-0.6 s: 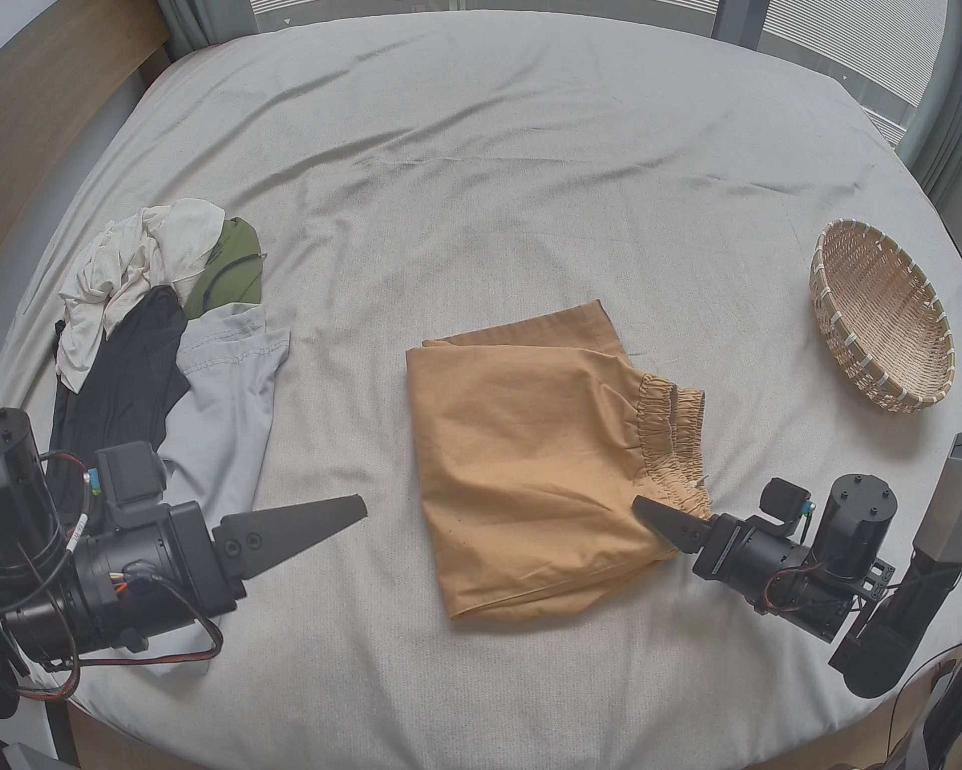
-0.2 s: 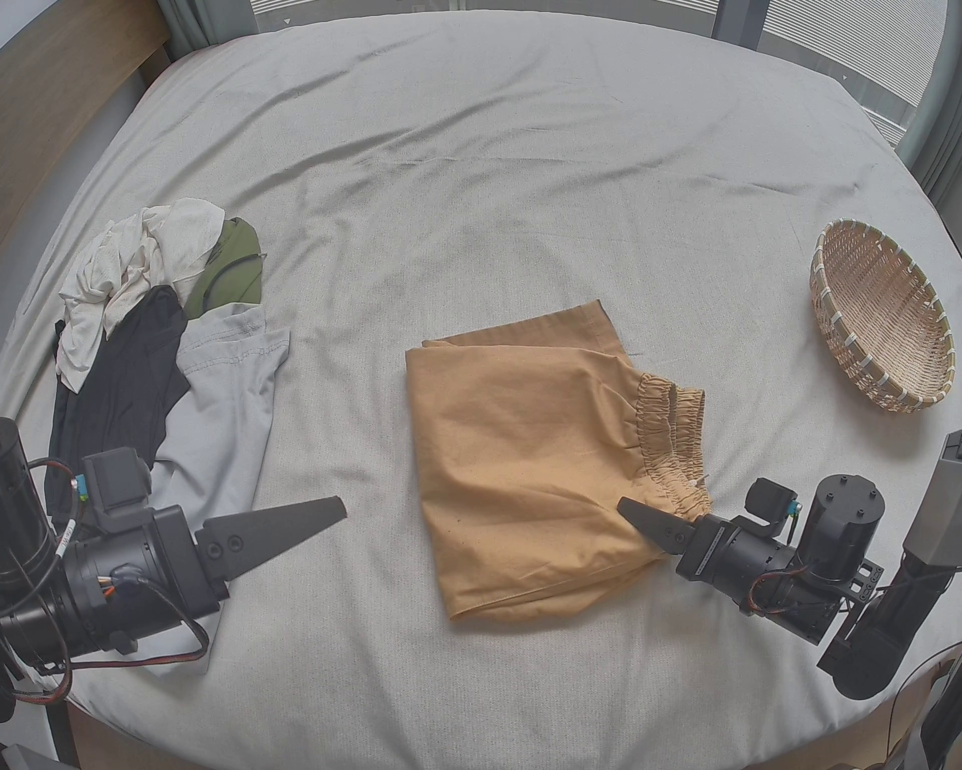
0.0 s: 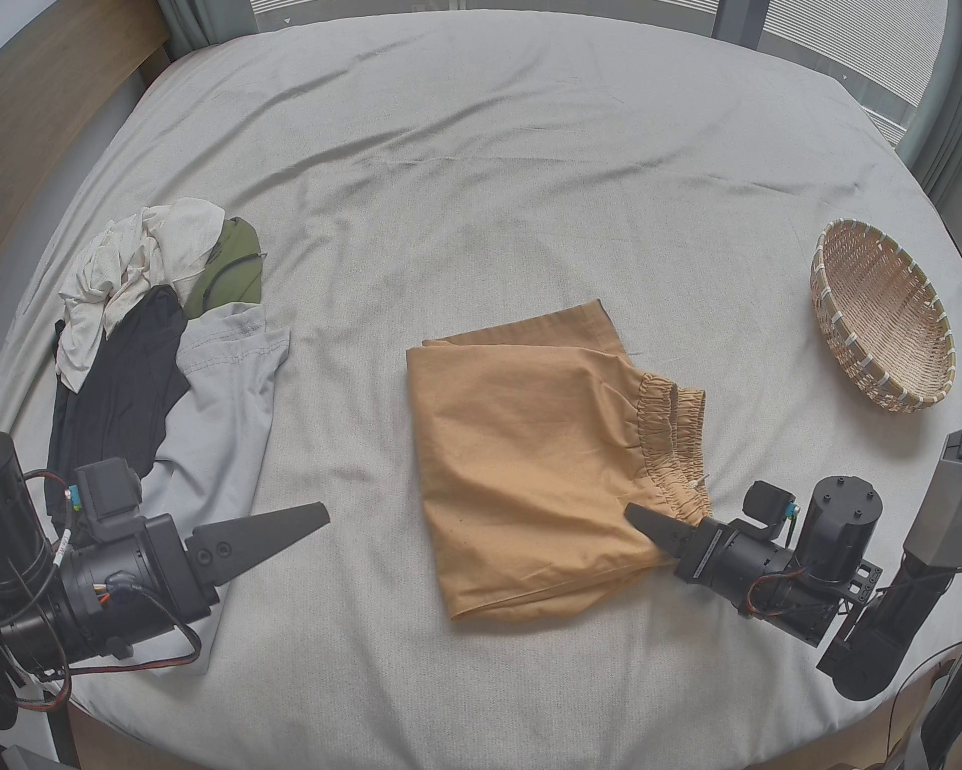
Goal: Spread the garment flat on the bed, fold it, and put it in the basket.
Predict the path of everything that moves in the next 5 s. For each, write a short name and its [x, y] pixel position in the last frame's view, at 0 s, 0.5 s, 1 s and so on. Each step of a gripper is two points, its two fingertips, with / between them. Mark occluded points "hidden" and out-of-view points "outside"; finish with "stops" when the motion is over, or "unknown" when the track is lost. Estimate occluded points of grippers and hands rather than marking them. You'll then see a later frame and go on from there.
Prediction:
tan shorts: [544, 466] [575, 452] [607, 439] [628, 402] [660, 342] [705, 266] [759, 198] [824, 157] [890, 190] [902, 239] [895, 284]
robot's left gripper: [278, 537]/[319, 515] [259, 545]/[294, 526] [247, 556]/[280, 539] [247, 571]/[280, 557] [251, 587]/[283, 580] [251, 588]/[283, 582] [248, 590]/[279, 585] [248, 597]/[278, 593] [248, 601]/[279, 598] [245, 604]/[275, 603] [243, 606]/[271, 606]
robot's right gripper: [634, 506]/[657, 513] [662, 489]/[669, 491] [710, 421]/[713, 425] [720, 318]/[722, 325] [742, 247]/[745, 255] [785, 155]/[789, 167] [826, 109]/[831, 121] [880, 91]/[886, 102] [930, 135]/[936, 145] [929, 189]/[936, 198] [928, 203]/outside

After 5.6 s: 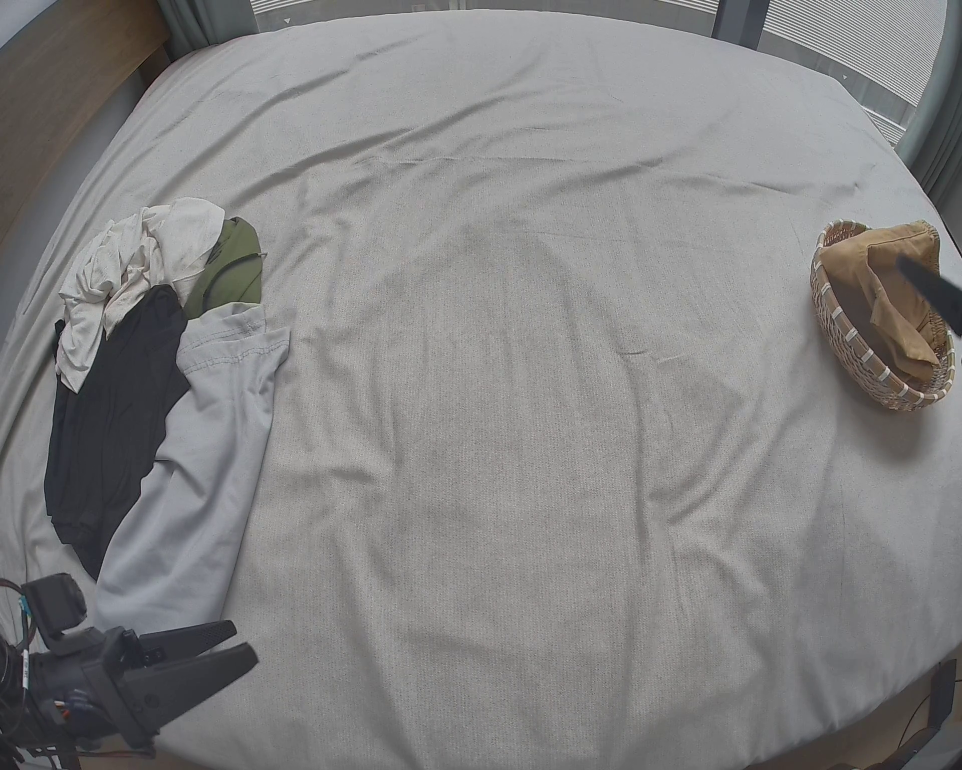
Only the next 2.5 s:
robot's left gripper: [227, 629]/[243, 664] [185, 708]/outside [131, 696]/outside [89, 658]/[141, 720] [22, 630]/[88, 662] [43, 644]/[111, 683]
robot's right gripper: [905, 278]/[933, 297] [954, 563]/outside [918, 621]/[961, 591] [928, 620]/outside [925, 624]/outside [923, 626]/outside

